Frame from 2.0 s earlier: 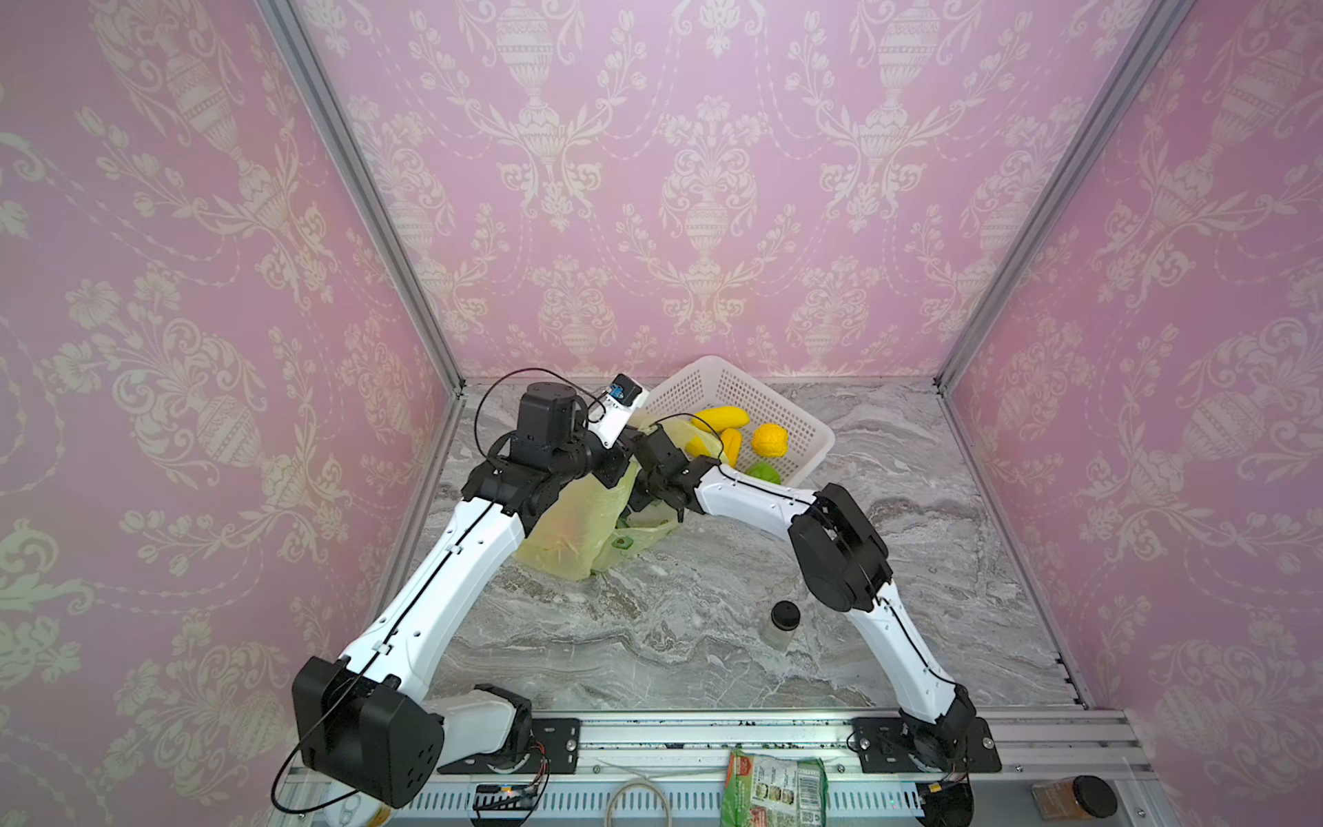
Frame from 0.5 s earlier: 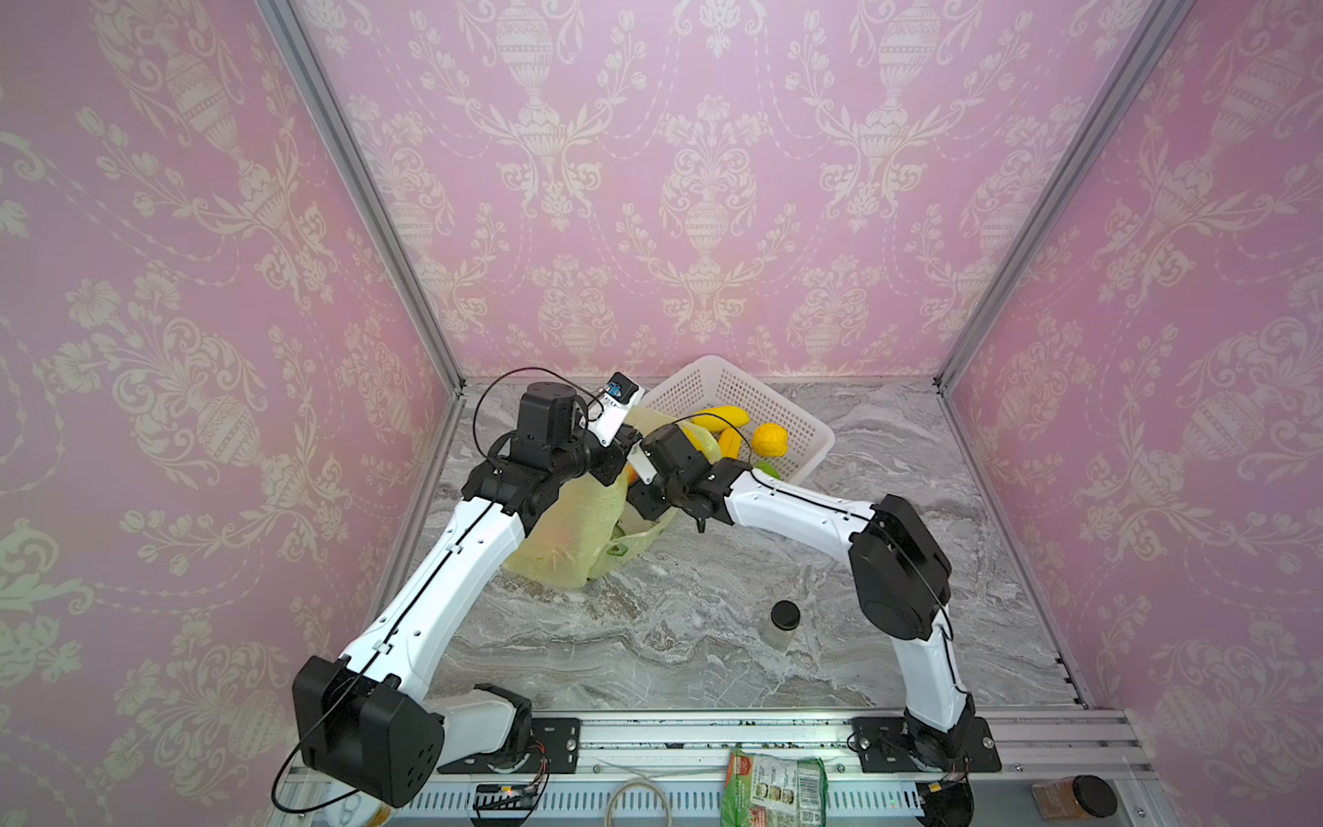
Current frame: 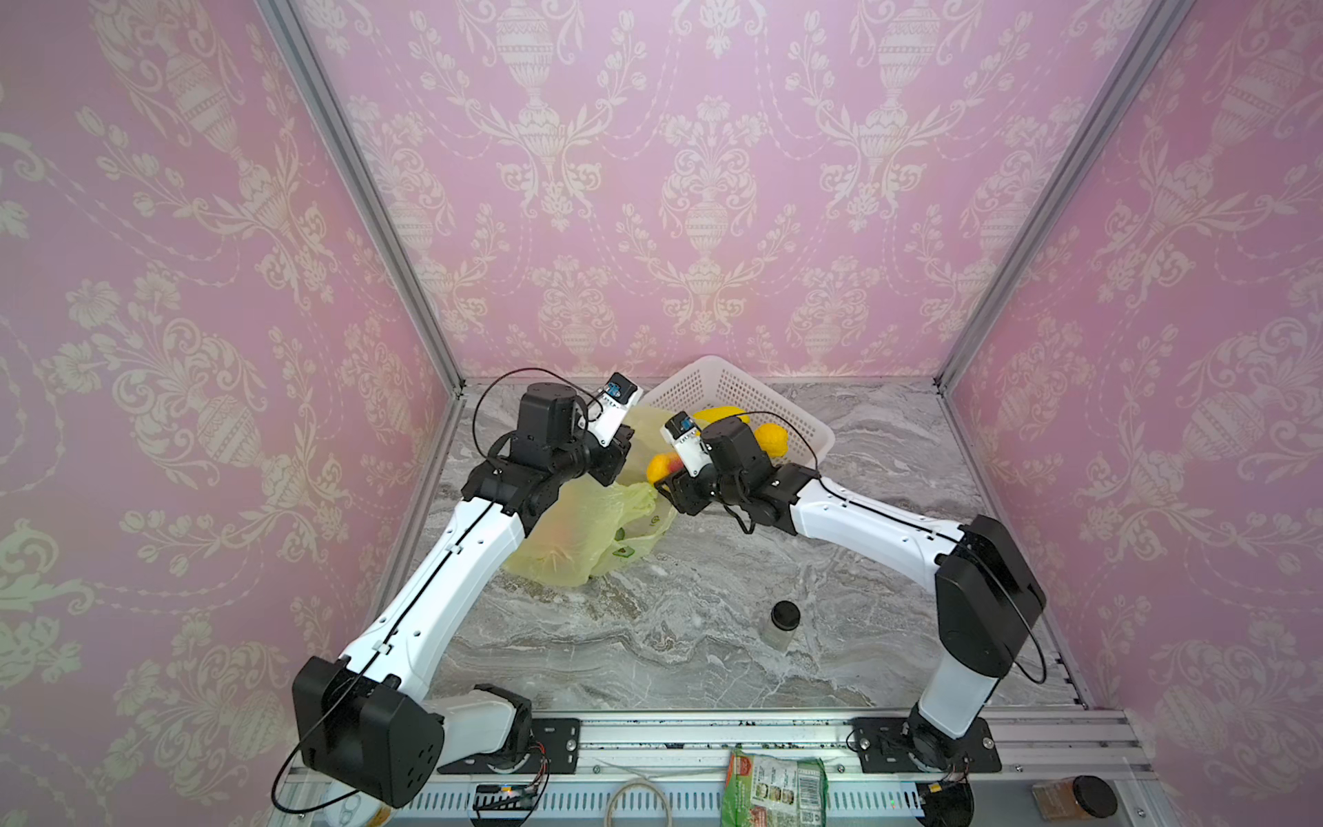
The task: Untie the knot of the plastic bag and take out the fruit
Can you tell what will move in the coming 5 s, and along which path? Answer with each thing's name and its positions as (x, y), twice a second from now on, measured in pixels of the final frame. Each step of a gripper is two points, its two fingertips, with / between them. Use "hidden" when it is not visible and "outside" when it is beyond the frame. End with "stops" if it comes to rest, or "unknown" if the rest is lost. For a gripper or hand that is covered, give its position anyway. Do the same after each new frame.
orange-yellow peach: (664, 469) (730, 459) (782, 432) (755, 434) (745, 450) (747, 456) (750, 457) (750, 457) hidden (752, 457) (752, 457)
robot's right gripper: (658, 484)/(679, 468) (717, 473)/(741, 457) (770, 437)/(795, 435) (744, 436)/(768, 435) (736, 446)/(760, 445) (738, 454)/(775, 452) (717, 481)/(742, 462) (674, 496)/(680, 487) (643, 501)/(655, 484) (623, 516)/(637, 491) (585, 555)/(600, 518)

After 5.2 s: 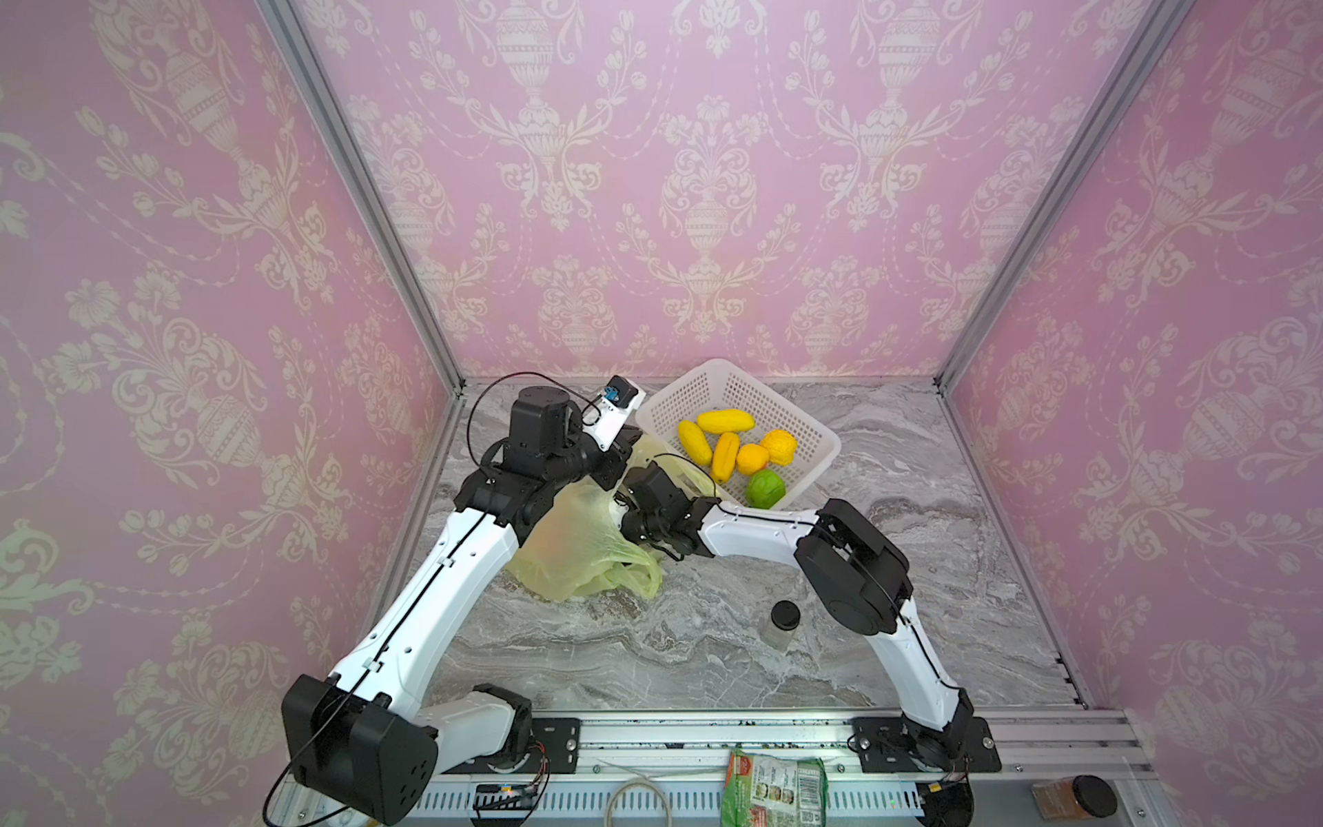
yellow-green plastic bag: (589, 527) (590, 528) (591, 529) (599, 527) (604, 524) (607, 523) (613, 523) (618, 523) (624, 519) (630, 520) (635, 523)
pink-red fruit: hidden hidden hidden hidden (653, 473) (687, 465) (734, 454) (780, 443) (786, 435) hidden hidden
robot's left gripper: (637, 432)/(640, 435) (643, 434)/(646, 437) (644, 433)/(647, 437) (630, 427)/(634, 431) (619, 429)/(624, 432) (616, 431)/(619, 434) (621, 422)/(653, 456) (638, 442)/(666, 483) (651, 460)/(651, 461) stops
robot's right gripper: (575, 560)/(593, 522) (539, 552)/(566, 522) (544, 547)/(565, 530) (598, 506)/(616, 496) (634, 486)/(653, 476) (681, 476)/(702, 465) (735, 459)/(759, 451) (765, 446)/(790, 440) (776, 441)/(801, 438) (759, 434)/(783, 432) (747, 436)/(769, 431)

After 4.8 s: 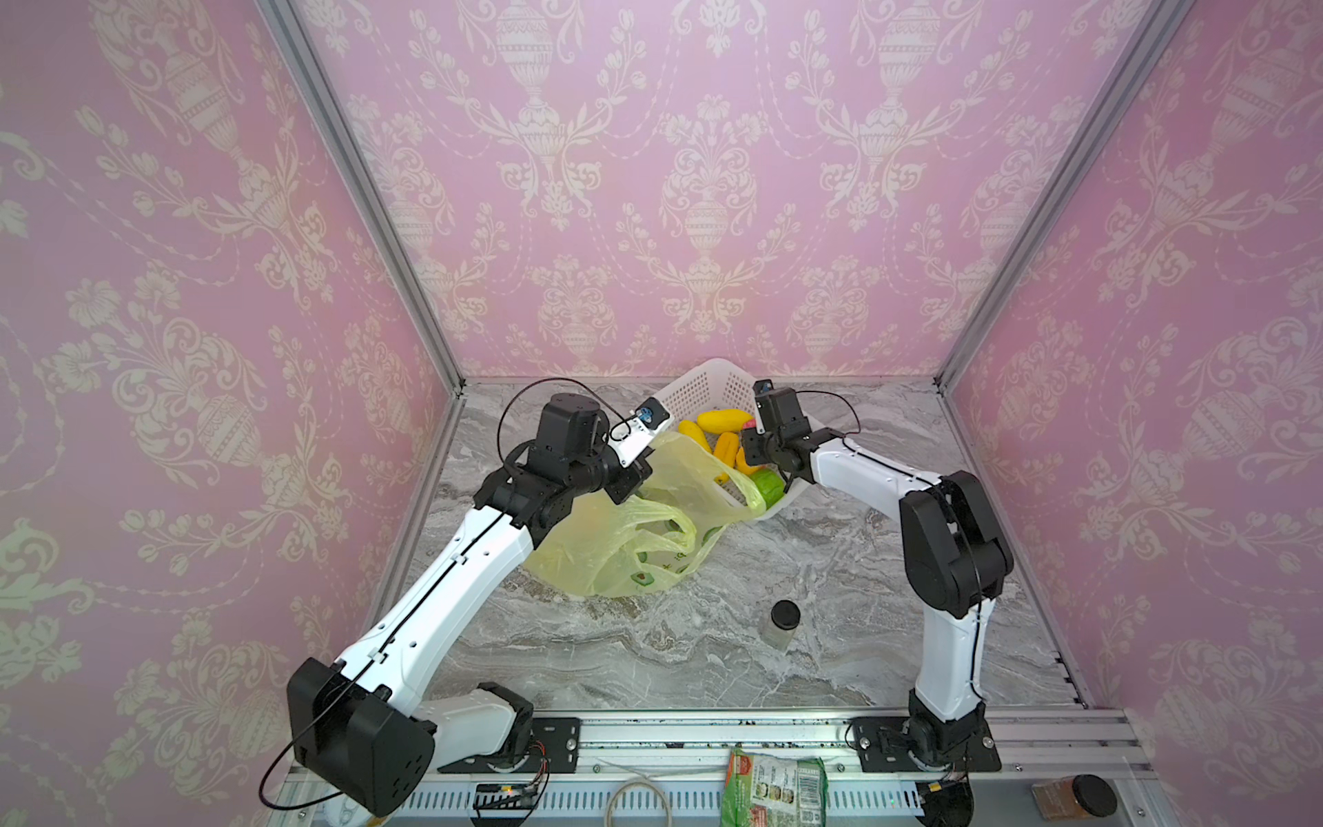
yellow-green plastic bag: (635, 523) (635, 523) (635, 523) (634, 523) (629, 526) (617, 529) (616, 533) (618, 554) stops
robot's left gripper: (652, 450)/(652, 450) (652, 451)/(653, 451) (652, 450)/(653, 452) (653, 451)/(654, 453) (652, 451)/(654, 454) (650, 451)/(652, 453) (649, 448)/(651, 450) (659, 466)/(661, 472) (657, 460)/(660, 466) (622, 419)/(660, 456) (621, 463)/(661, 493)
robot's right gripper: (747, 441)/(770, 437) (742, 444)/(778, 436) (764, 446)/(802, 440) (764, 484)/(785, 465) (690, 515)/(703, 494) (658, 513)/(670, 494) (633, 534)/(651, 499) (617, 521)/(648, 481) (597, 541)/(620, 499) stops

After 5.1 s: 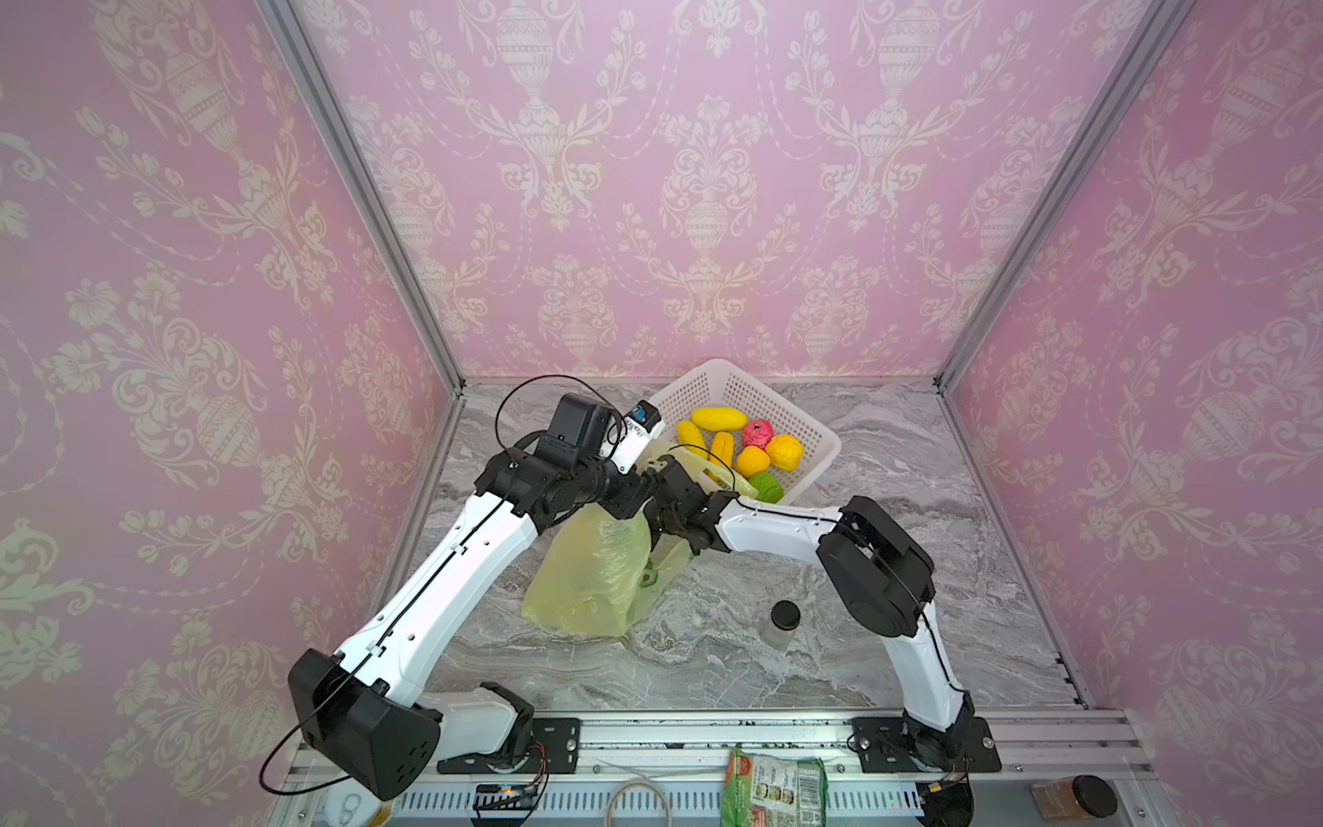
robot's left gripper: (629, 470)/(653, 488) (640, 465)/(640, 465) (638, 456)/(638, 456) (637, 458)/(637, 458) (626, 460)/(626, 460) stops
robot's right gripper: (604, 540)/(628, 499) (602, 538)/(625, 497) (583, 553)/(601, 512) (589, 556)/(609, 513) (617, 548)/(634, 507) (636, 540)/(646, 516) (650, 527)/(671, 492) (633, 541)/(661, 503) (625, 553)/(652, 518) (636, 550)/(651, 531) (648, 527)/(659, 516)

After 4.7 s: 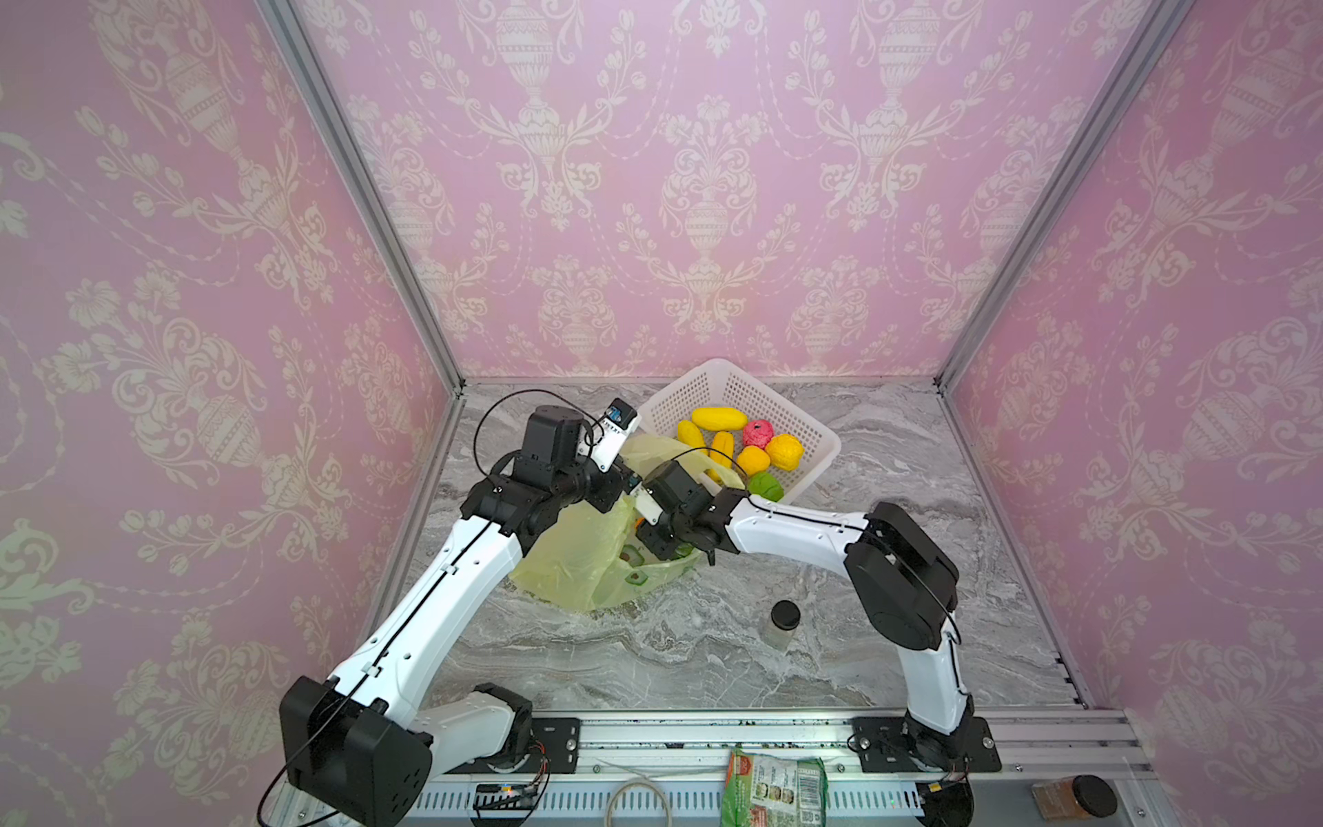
yellow-green plastic bag: (604, 531) (602, 531) (608, 527) (604, 522) (599, 516) (595, 511) (593, 491) (591, 477) (588, 483) (584, 479) (580, 474)
orange and green papaya: (661, 542) (682, 538) (730, 492) (748, 478) (766, 465) (783, 451) stops
robot's left gripper: (624, 462)/(624, 462) (625, 462)/(625, 462) (618, 460)/(618, 460) (601, 449)/(601, 449) (598, 445)/(598, 445) (580, 428)/(580, 428) (581, 360)/(581, 360) (571, 366)/(620, 385) (499, 400)/(566, 407) (489, 559)/(546, 551) (491, 543)/(546, 538)
robot's right gripper: (640, 535)/(650, 524) (654, 527)/(665, 516) (704, 474)/(717, 464) (789, 441)/(803, 442) (774, 418)/(787, 420) (770, 423)/(793, 430) (792, 399)/(832, 413) (852, 424)/(896, 447) (870, 447)/(919, 464) (874, 531)/(928, 544) (851, 507)/(902, 512)

